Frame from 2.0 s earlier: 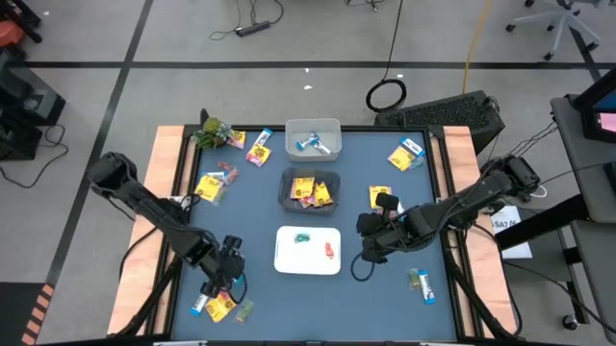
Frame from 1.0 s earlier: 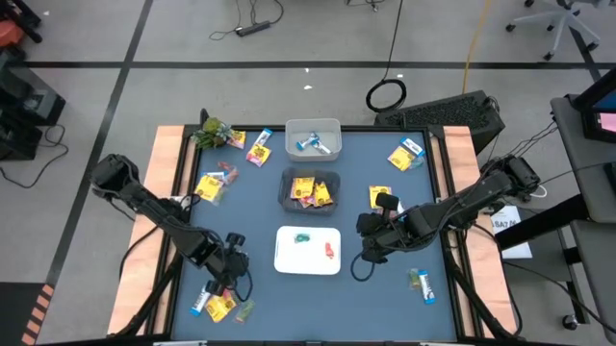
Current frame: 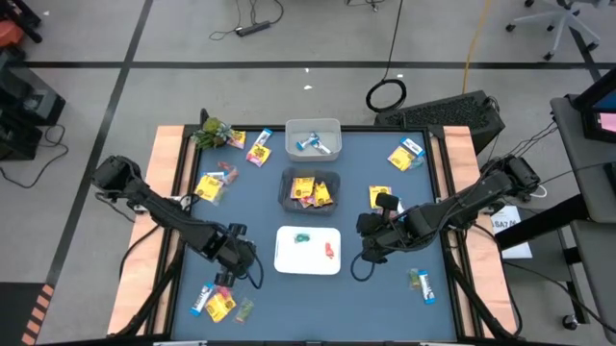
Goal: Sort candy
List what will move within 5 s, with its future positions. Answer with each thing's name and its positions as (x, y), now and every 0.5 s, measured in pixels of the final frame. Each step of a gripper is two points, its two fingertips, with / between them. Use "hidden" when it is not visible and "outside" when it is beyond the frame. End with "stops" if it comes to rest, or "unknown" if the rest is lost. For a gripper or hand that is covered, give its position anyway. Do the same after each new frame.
robot's left gripper: (244, 256)/(242, 265) (243, 253)/(240, 267) (240, 258)/(238, 266) (238, 253)/(236, 257) (243, 226)/(242, 231) (249, 184)/(249, 186) (273, 153)/(274, 153) (300, 121)/(300, 122) (302, 134)/(302, 134) (307, 133)/(307, 135) (306, 139)/(306, 141)

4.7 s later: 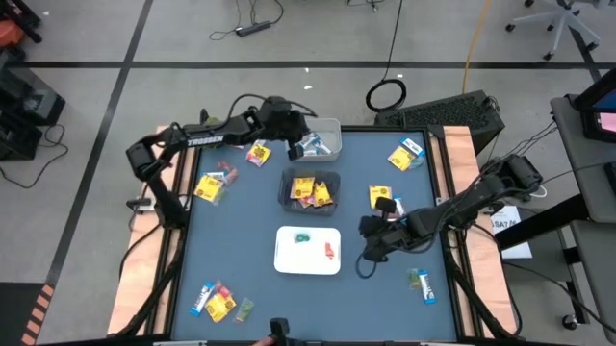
blue and white candy bar: hidden hidden (385, 227) (379, 222) (373, 217) (367, 211) (342, 162) (332, 133) (323, 136) stops
robot's left gripper: (309, 130)/(309, 132) (302, 151)/(303, 153) (292, 185)/(292, 188) stops
robot's right gripper: (362, 226)/(362, 226) (364, 224)/(364, 224) (379, 220)/(381, 217) (385, 227)/(390, 214) (383, 228)/(385, 221) (364, 212)/(364, 211) (339, 156)/(339, 156) (327, 130)/(327, 130) (323, 134)/(325, 132) (329, 126)/(330, 125) (369, 154)/(369, 154)

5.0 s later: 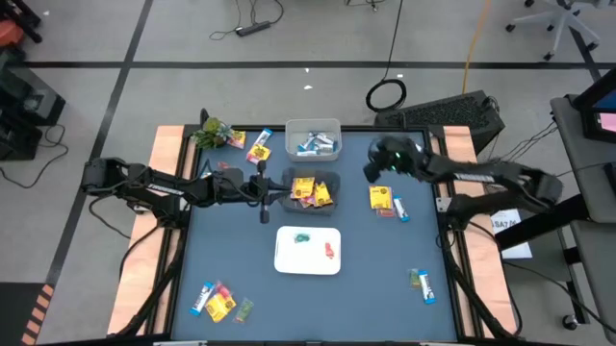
yellow candy packet: hidden (401, 158) hidden hidden hidden (334, 181) (311, 185) (308, 186) (317, 184) stops
robot's left gripper: (292, 189)/(292, 192) (292, 189)/(292, 192) (292, 189)/(292, 192) (291, 189)/(292, 192) (291, 189)/(292, 192) (291, 189)/(292, 192) (291, 189)/(292, 192) (291, 189)/(292, 192) (287, 185)/(288, 188) (245, 174)/(247, 176) (227, 168)/(232, 175)
robot's right gripper: (369, 154)/(369, 154) (396, 162)/(399, 160) (395, 158)/(405, 155) (400, 160)/(405, 159) (386, 154)/(386, 154) (340, 178)/(340, 178) (318, 184)/(318, 184) (316, 191)/(319, 185) (327, 194)/(327, 193) (351, 200)/(351, 200) (352, 199)/(352, 199)

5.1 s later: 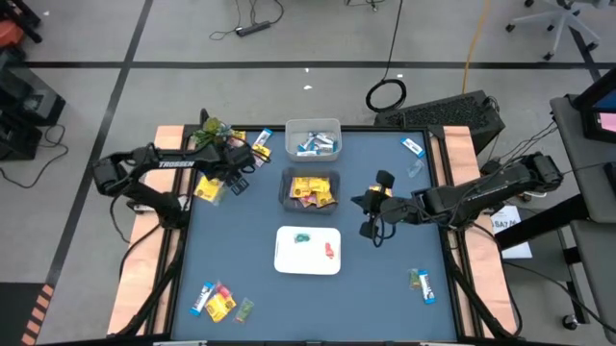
robot's left gripper: (225, 168)/(232, 175) (226, 170)/(231, 176) (234, 180)/(234, 180) (238, 182)/(240, 185) (242, 180)/(246, 189) (238, 178)/(243, 187) (237, 176)/(239, 181) (240, 180)/(241, 182) (236, 174)/(240, 183) (236, 178)/(238, 183) (247, 187)/(247, 188)

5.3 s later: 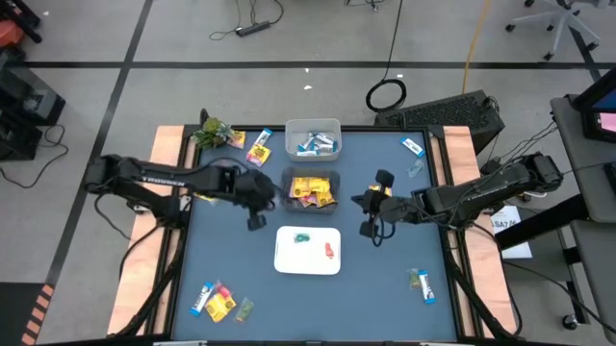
pink gummy in clear wrapper: (222, 290) (222, 290) (222, 290) (222, 290) (222, 290) (222, 290) hidden hidden hidden hidden (300, 242)
robot's left gripper: (270, 204)/(270, 205) (293, 237)/(292, 238) (296, 241)/(296, 242) (296, 238)/(294, 244) (284, 232)/(281, 241) (231, 257)/(230, 260) (226, 283)/(224, 288) (226, 285)/(221, 297) (228, 286)/(227, 287) (273, 256)/(273, 257) (296, 243)/(295, 243)

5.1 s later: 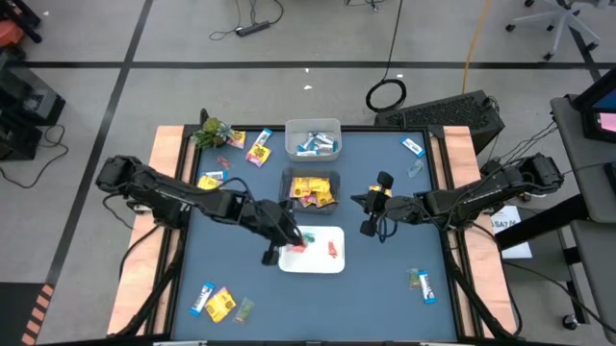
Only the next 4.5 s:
robot's left gripper: (302, 243)/(302, 244) (313, 241)/(313, 242) (313, 240)/(312, 246) (279, 239)/(278, 246) (221, 271)/(221, 272) (206, 288)/(213, 295) (196, 291)/(207, 300) (202, 293)/(205, 298) (220, 279)/(221, 279) (238, 254)/(238, 254)

